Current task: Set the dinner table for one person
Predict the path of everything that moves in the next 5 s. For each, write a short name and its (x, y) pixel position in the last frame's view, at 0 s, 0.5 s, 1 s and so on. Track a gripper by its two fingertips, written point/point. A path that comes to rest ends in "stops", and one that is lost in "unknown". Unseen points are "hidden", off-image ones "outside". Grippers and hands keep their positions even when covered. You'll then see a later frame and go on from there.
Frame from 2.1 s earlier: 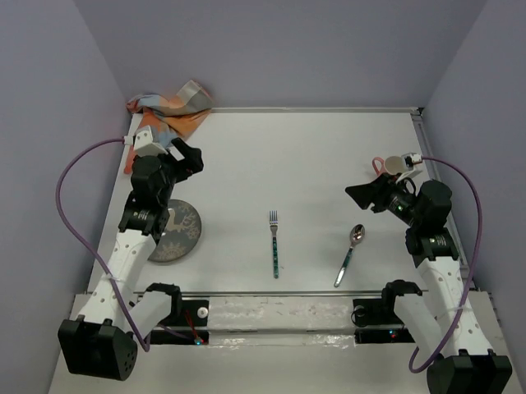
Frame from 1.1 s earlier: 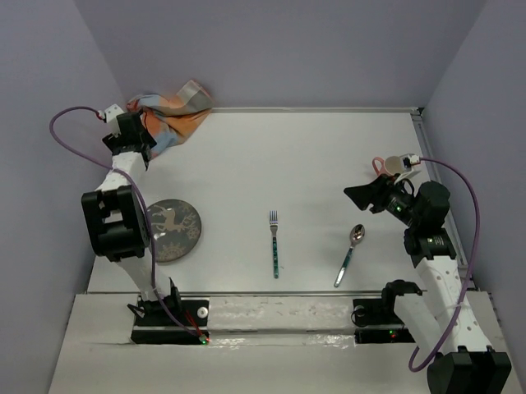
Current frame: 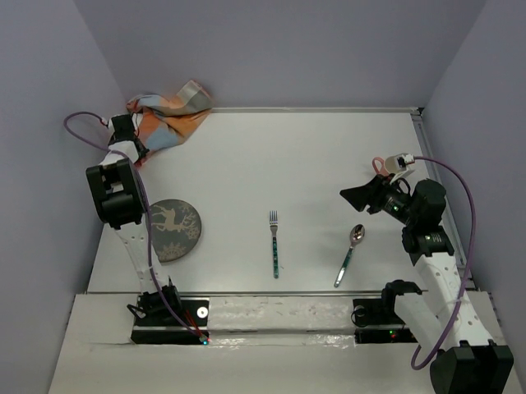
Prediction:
checkered cloth placemat: (167, 121) (220, 131) (278, 149) (280, 149) (281, 149) (281, 148) (281, 148) (271, 154) (265, 164) (261, 169) (261, 169)
robot's left gripper: (140, 156)/(140, 156) (253, 107)/(253, 107) (285, 156)/(307, 150) (251, 185)/(266, 180) (252, 191)/(266, 185) (256, 188)/(257, 188) (247, 171)/(247, 171) (234, 165)/(234, 165) (219, 158)/(219, 158) (213, 158)/(213, 158) (213, 156)/(213, 156)
robot's right gripper: (340, 191)/(348, 190) (340, 188)/(350, 187) (341, 187)/(352, 188) (344, 184)/(344, 184) (340, 184)/(342, 184) (340, 181)/(344, 182) (341, 181)/(345, 181) (342, 180)/(347, 180) (340, 183)/(352, 186) (332, 183)/(345, 188) (326, 187)/(337, 192)

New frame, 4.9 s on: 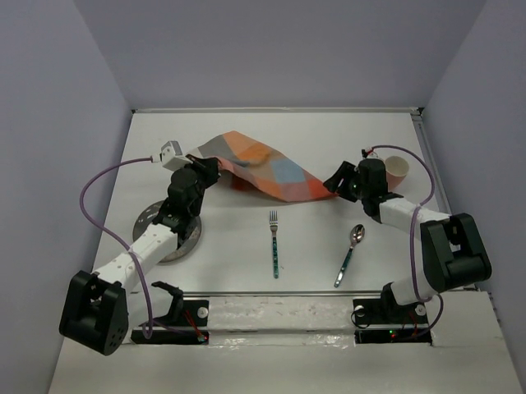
checkered cloth placemat: (261, 169) (261, 169) (262, 169) (271, 172) (279, 176) (283, 172) (268, 105) (272, 148) (270, 166) (274, 171) (275, 173)
robot's left gripper: (214, 157)/(214, 157) (213, 158)/(213, 158) (213, 158)/(213, 158) (210, 154)/(210, 154) (202, 133)/(202, 133) (205, 119)/(205, 119) (193, 53)/(193, 53) (207, 167)/(207, 167) (205, 192)/(205, 192) (202, 198)/(202, 197) (188, 201)/(203, 189)
robot's right gripper: (325, 183)/(336, 188) (324, 192)/(335, 199) (332, 192)/(332, 192) (345, 166)/(345, 166) (366, 139)/(366, 139) (362, 131)/(362, 131) (351, 61)/(351, 61) (334, 168)/(334, 168) (336, 199)/(336, 199) (338, 210)/(338, 210) (338, 206)/(343, 208)

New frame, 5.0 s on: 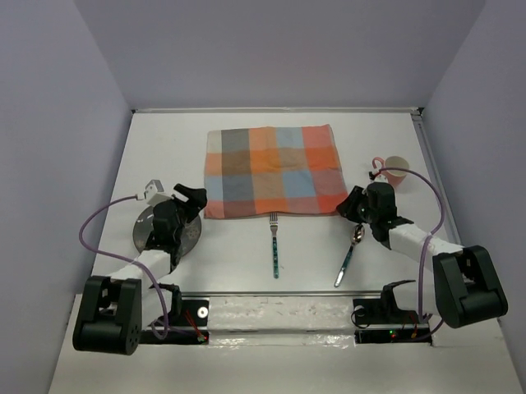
gray reindeer plate: (168, 231) (168, 231) (168, 231) (168, 231) (168, 231) (168, 231) (168, 231) (167, 230) (165, 230) (168, 232) (190, 197)
robot's left gripper: (188, 201)/(203, 189) (183, 181)/(198, 170) (168, 146)/(191, 143) (172, 155)/(200, 157) (171, 156)/(200, 158) (171, 156)/(200, 158) (157, 158)/(187, 157) (156, 159)/(186, 158) (157, 159)/(187, 158) (154, 161)/(184, 159) (142, 163)/(173, 158)
robot's right gripper: (338, 206)/(343, 208) (333, 197)/(349, 202) (274, 204)/(288, 202) (270, 224)/(276, 223) (267, 241)/(272, 240) (266, 251)/(277, 246) (212, 223)/(225, 219) (195, 231)/(206, 230) (192, 231)/(196, 231) (194, 233)/(194, 233) (219, 198)/(219, 198)

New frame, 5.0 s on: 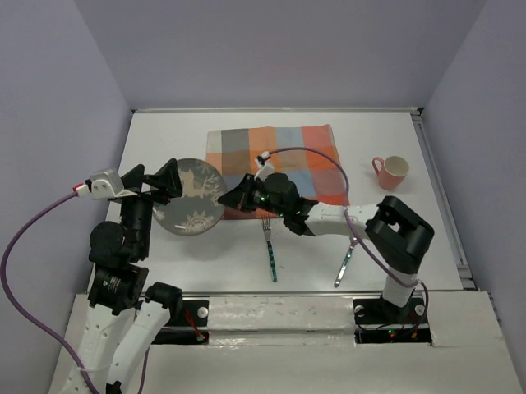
gray reindeer plate: (189, 197) (257, 153) (270, 154) (270, 163) (271, 171) stops
fork with green handle: (270, 248) (270, 248) (270, 248) (270, 248) (270, 248) (270, 248) (270, 248) (253, 214) (233, 175) (228, 175) (228, 178)
robot's left gripper: (142, 163)/(173, 158) (153, 161)/(183, 158) (157, 160)/(187, 158) stops
robot's right gripper: (219, 198)/(219, 198) (290, 156)/(290, 156) (289, 175)/(289, 175) (286, 171)/(290, 176) (289, 175)/(298, 184) (273, 219)/(286, 220) (266, 254)/(275, 251) (267, 245)/(267, 245) (228, 174)/(228, 174) (230, 178)/(230, 178) (227, 180)/(231, 180)

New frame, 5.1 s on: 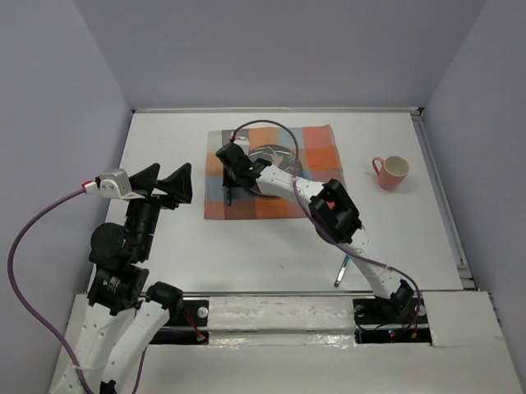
spoon with green handle: (349, 254) (349, 254) (349, 254) (349, 254) (347, 252) (335, 210) (320, 168) (309, 164) (308, 170) stops
robot's left gripper: (159, 163)/(189, 162) (162, 163)/(192, 164) (165, 170)/(193, 177) (166, 175)/(192, 186) (166, 176)/(191, 188) (174, 173)/(201, 183) (177, 171)/(205, 179) stops
robot's right gripper: (226, 180)/(231, 180) (242, 181)/(251, 181) (329, 249)/(338, 252) (340, 264)/(352, 269) (343, 266)/(344, 267) (326, 222)/(327, 222) (313, 170)/(314, 169) (310, 178)/(311, 178) (310, 182)/(311, 182) (310, 173)/(318, 173) (388, 149)/(395, 153)

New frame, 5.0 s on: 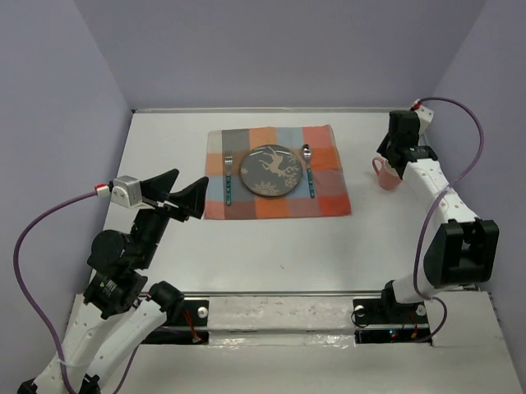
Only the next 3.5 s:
pink mug: (392, 172) (392, 172) (384, 164) (361, 143) (333, 134) (320, 131) stops
robot's right gripper: (386, 148)/(394, 151) (387, 157)/(395, 161) (390, 158)/(390, 158) (351, 107)/(351, 107) (322, 118)/(322, 118) (315, 123)/(315, 123) (311, 124)/(318, 123) (306, 117)/(329, 116)

